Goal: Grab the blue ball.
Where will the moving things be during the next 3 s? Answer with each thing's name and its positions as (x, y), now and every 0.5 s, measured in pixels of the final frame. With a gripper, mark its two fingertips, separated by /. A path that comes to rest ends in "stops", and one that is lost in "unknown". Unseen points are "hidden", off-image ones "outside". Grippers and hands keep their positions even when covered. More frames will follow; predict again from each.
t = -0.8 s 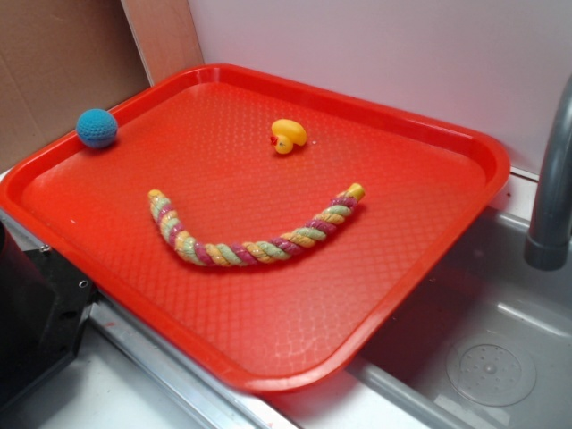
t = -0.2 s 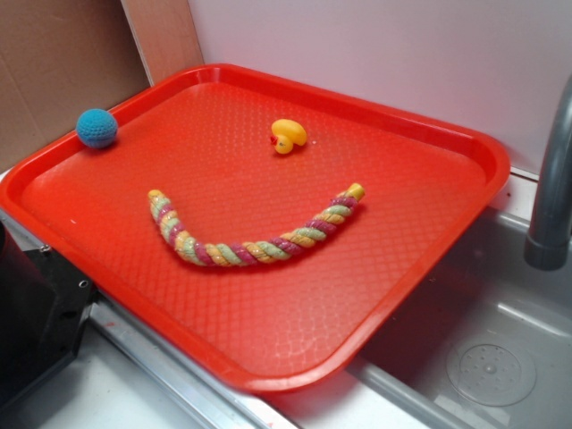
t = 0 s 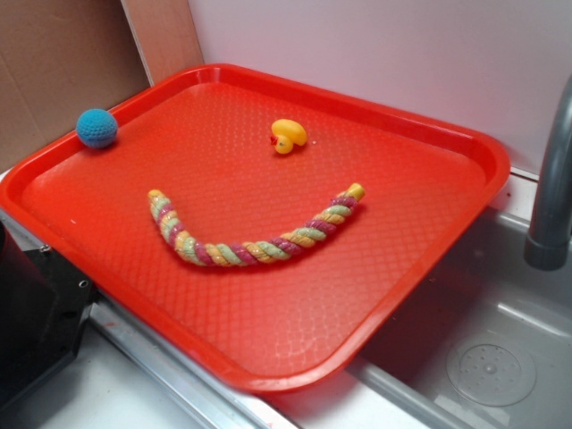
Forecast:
blue ball: (97, 129) (97, 129) (97, 129) (97, 129) (94, 131) (119, 100) (144, 69)
robot's right gripper: outside (32, 33)/(107, 9) (51, 101)/(114, 74) (74, 133)/(126, 106) (77, 145)/(119, 122) (97, 127)/(130, 116) (131, 88)/(165, 84)

